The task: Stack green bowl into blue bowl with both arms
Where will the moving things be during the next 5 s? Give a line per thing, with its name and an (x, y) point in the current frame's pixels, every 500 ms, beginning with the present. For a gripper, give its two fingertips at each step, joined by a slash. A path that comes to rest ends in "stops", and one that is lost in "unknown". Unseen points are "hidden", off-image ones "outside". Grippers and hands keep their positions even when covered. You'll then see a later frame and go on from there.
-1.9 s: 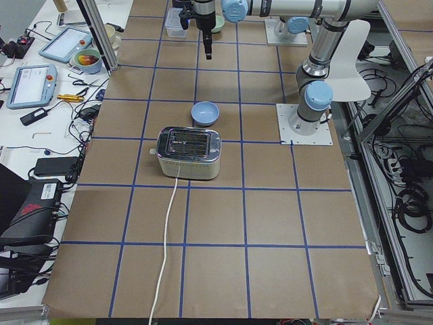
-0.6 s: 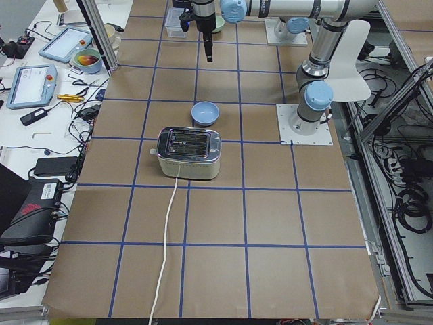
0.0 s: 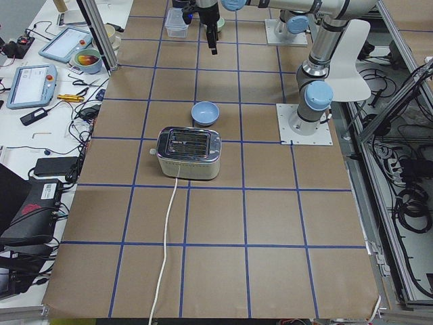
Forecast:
blue bowl: (205, 113) (205, 113) (205, 113) (205, 113) (205, 113) (205, 113) (205, 113) (205, 113) (201, 106) (194, 94) (194, 80)
robot's left gripper: (215, 54)/(216, 42) (213, 57)/(214, 44) (212, 62)/(212, 48) (207, 84)/(205, 70) (207, 102)/(206, 87) (206, 114)/(205, 100) (208, 123)/(206, 109) (206, 130)/(206, 119) (204, 125)/(204, 124) (193, 101)/(193, 100) (194, 72)/(194, 71)

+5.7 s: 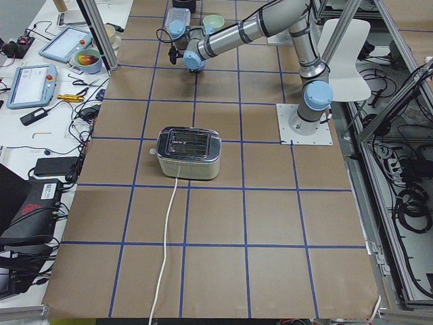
robot's left gripper: (197, 71)/(197, 70) (195, 73)/(195, 67) (190, 69)/(191, 57) (191, 64)/(193, 52) (193, 66)/(195, 54) (193, 67)/(196, 55) stops
robot's right gripper: outside outside outside (203, 11)/outside (206, 25)/(207, 13) (210, 32)/(211, 20) (212, 28)/(212, 24) (209, 18)/(209, 18) (196, 11)/(196, 10) (189, 29)/(189, 28) (188, 47)/(188, 47)

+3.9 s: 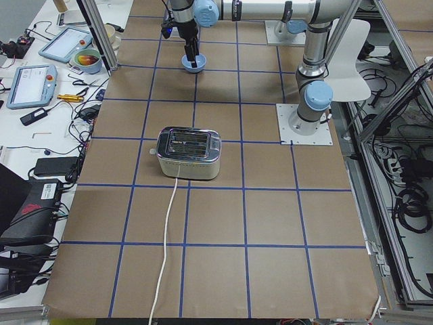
green bowl: hidden hidden hidden (192, 46) (193, 53) (194, 60) stops
robot's left gripper: (195, 68)/(197, 56) (195, 68)/(198, 56) (195, 69)/(197, 57) (195, 70)/(197, 58) (195, 70)/(197, 58) (196, 70)/(198, 58) (196, 71)/(197, 60) (201, 58)/(202, 46) (211, 55)/(214, 43) (214, 57)/(218, 45) (215, 57)/(219, 44)
robot's right gripper: (199, 10)/(199, 10) (190, 23)/(190, 23) (188, 44)/(188, 43) (191, 56)/(191, 56) (193, 61)/(194, 60) (193, 64)/(195, 54) (193, 43)/(195, 30) (199, 14)/(200, 2) (209, 5)/outside (207, 2)/outside (210, 1)/outside

